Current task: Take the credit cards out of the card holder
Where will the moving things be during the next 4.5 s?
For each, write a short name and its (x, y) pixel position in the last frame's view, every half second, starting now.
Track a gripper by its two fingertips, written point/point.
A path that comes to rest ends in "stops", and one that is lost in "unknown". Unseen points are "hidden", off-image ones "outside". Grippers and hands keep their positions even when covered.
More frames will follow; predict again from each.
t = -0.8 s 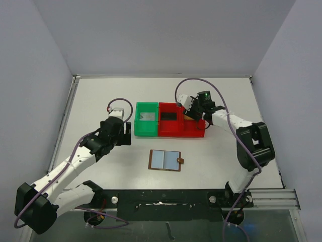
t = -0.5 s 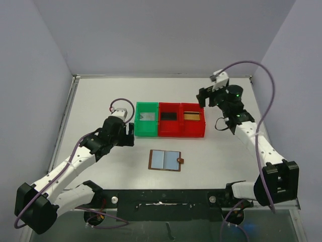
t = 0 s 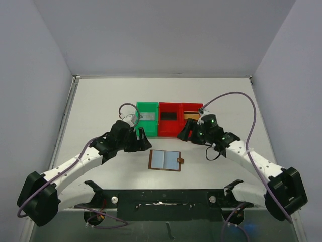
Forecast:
robot's left gripper: (140, 146)/(151, 145) (150, 158)/(158, 156) (152, 158)/(158, 157) (156, 159)/(159, 159) (159, 158)/(159, 158) (155, 159)/(157, 159) (151, 159)/(156, 159) (155, 161)/(156, 161) (154, 161)/(155, 161) (143, 157)/(153, 157)
robot's right gripper: (178, 136)/(187, 139) (170, 156)/(177, 157) (170, 158)/(176, 159) (170, 161)/(175, 162) (169, 161)/(174, 162) (168, 158)/(176, 160) (170, 163)/(177, 165) (169, 161)/(171, 162) (174, 161)/(177, 162) (183, 146)/(194, 149)

